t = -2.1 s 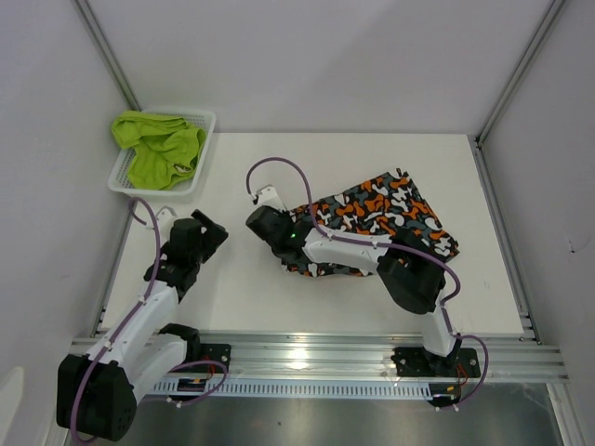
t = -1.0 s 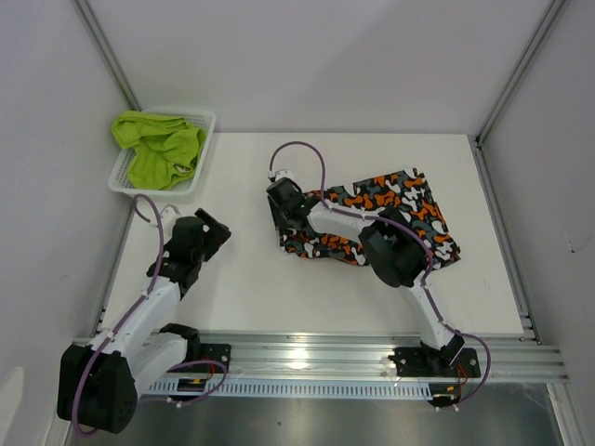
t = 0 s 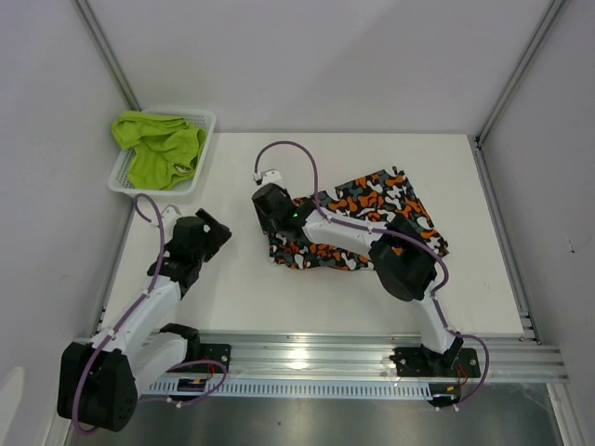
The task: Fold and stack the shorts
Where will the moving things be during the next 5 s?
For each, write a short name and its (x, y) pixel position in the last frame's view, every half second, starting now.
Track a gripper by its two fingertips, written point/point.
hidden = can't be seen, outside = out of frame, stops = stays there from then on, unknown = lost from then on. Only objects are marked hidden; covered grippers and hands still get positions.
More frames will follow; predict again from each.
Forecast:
orange camouflage shorts: (363, 224) (361, 224) (356, 227) (345, 233) (345, 233) (345, 233) (345, 233) (345, 233) (344, 233) (343, 234) (340, 239)
robot's left gripper: (204, 250)/(225, 228) (205, 249)/(226, 228) (210, 252)/(231, 232) (220, 252)/(242, 234) (228, 246)/(250, 230) (236, 238)/(258, 223) (247, 220)/(268, 206) (253, 223)/(273, 209) stops
robot's right gripper: (268, 222)/(281, 217) (269, 224)/(287, 219) (254, 238)/(277, 232) (261, 226)/(286, 220) (301, 200)/(324, 200) (359, 166)/(380, 174) (361, 166)/(380, 177) (368, 169)/(376, 175) (364, 166)/(375, 173) (369, 174)/(375, 176) (372, 183)/(372, 183)

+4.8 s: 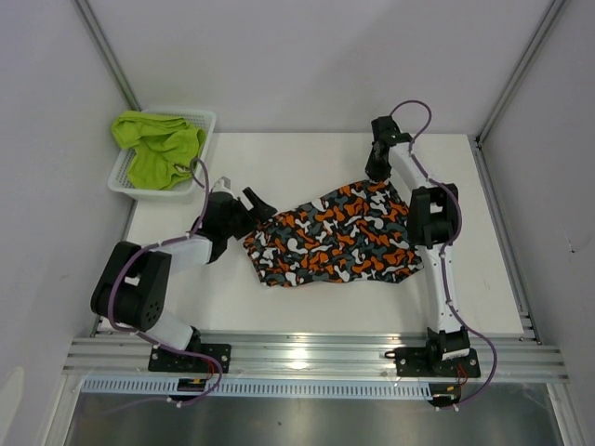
robot's left gripper: (255, 224)/(275, 210) (253, 227)/(273, 214) (255, 232)/(274, 218) (257, 241)/(274, 224) stops
robot's right gripper: (372, 180)/(372, 180) (374, 180)/(374, 180) (376, 174)/(376, 174) (378, 174)/(378, 174) (385, 172)/(385, 172) (392, 163)/(395, 164) (369, 170)/(382, 176) (372, 183)/(372, 183) (380, 182)/(380, 182) (392, 176)/(392, 176) (392, 176)/(392, 176)

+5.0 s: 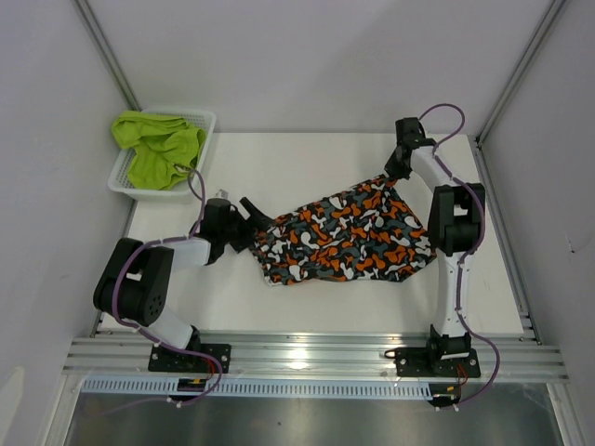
orange camouflage shorts: (347, 234) (340, 235) (340, 235) (344, 234) (352, 233) (358, 232) stops
robot's left gripper: (255, 239)/(273, 222) (235, 245)/(258, 228) (235, 266)/(257, 249) (255, 257)/(274, 240) (262, 250)/(277, 235) (270, 236)/(276, 232) (269, 236)/(275, 232) (269, 231)/(276, 226) (262, 262)/(279, 251) (280, 267)/(295, 254) (289, 270)/(301, 254)
robot's right gripper: (392, 176)/(392, 176) (382, 174)/(382, 174) (381, 175)/(381, 175) (380, 175)/(380, 175) (373, 175)/(387, 181) (371, 172)/(387, 178) (302, 211)/(302, 211) (295, 233)/(295, 233) stops

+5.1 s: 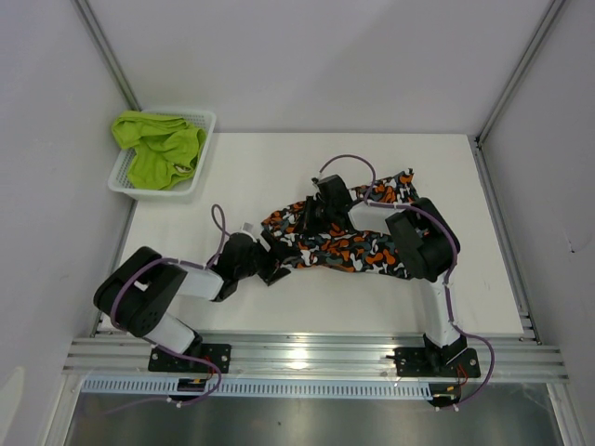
orange camouflage shorts: (358, 230) (358, 230) (357, 230) (355, 231) (354, 235) (338, 233) (334, 230) (333, 230) (332, 230) (329, 228) (324, 227)
robot's left gripper: (290, 270)/(301, 253) (279, 258)/(290, 241) (281, 250)/(291, 235) (281, 247)/(288, 236) (280, 242)/(280, 242) (259, 229)/(259, 229) (253, 227)/(253, 227) (249, 228)/(249, 228) (248, 229)/(248, 229) (243, 225)/(243, 225) (237, 228)/(237, 228)
robot's right gripper: (295, 232)/(295, 232) (295, 233)/(295, 233) (293, 234)/(293, 234) (292, 239)/(292, 239) (290, 240)/(291, 241) (343, 196)/(357, 201) (385, 205)/(396, 209) (390, 218)/(400, 221) (395, 219)/(395, 219) (400, 220)/(400, 220) (405, 217)/(409, 218)

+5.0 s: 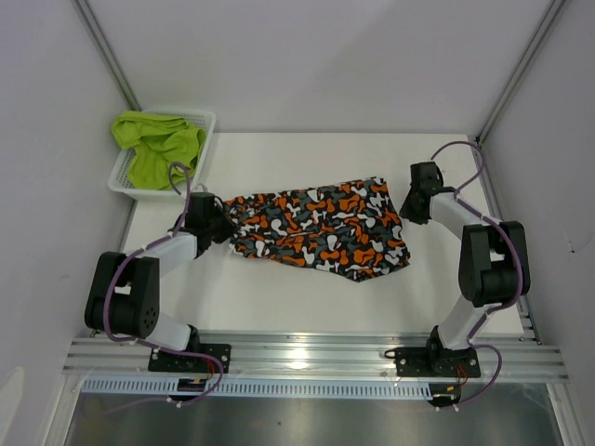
orange camouflage shorts: (324, 227) (323, 227) (320, 226) (319, 226) (319, 226) (318, 226) (318, 226) (318, 226) (316, 227) (313, 229) (308, 229)
robot's right gripper: (405, 217)/(409, 218) (395, 219)/(403, 223) (391, 250)/(405, 257) (393, 253)/(406, 261) (400, 256)/(400, 256) (407, 261)/(409, 262) (387, 242)/(394, 246) (292, 218)/(296, 220) (282, 251)/(284, 252) (281, 249)/(287, 251) (299, 244)/(302, 244)

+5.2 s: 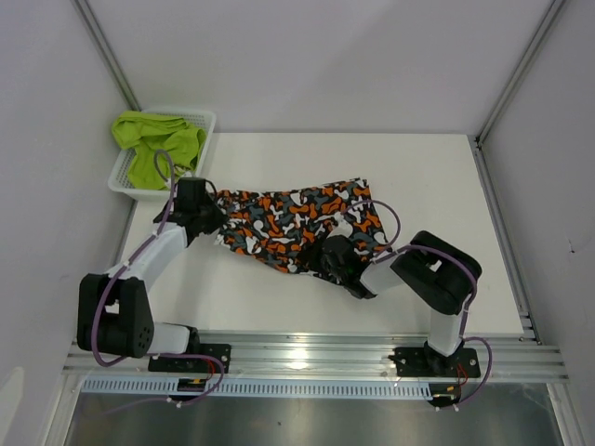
orange camouflage shorts: (307, 230) (285, 244) (282, 245) (282, 245) (277, 250) (268, 255) (269, 255) (272, 255) (274, 255) stops
robot's left gripper: (226, 219)/(226, 219) (226, 209)/(226, 209) (217, 203)/(217, 203) (226, 202)/(226, 202) (230, 202)/(230, 202) (228, 203)/(228, 203) (235, 207)/(235, 207) (248, 210)/(248, 210) (262, 214)/(262, 214) (285, 227)/(285, 227) (298, 231)/(298, 231)
robot's right gripper: (298, 254)/(299, 255) (259, 269)/(261, 269) (284, 228)/(290, 229) (305, 261)/(309, 261) (272, 276)/(276, 276) (273, 254)/(282, 254) (321, 249)/(329, 251) (320, 256)/(327, 258) (318, 257)/(320, 257) stops

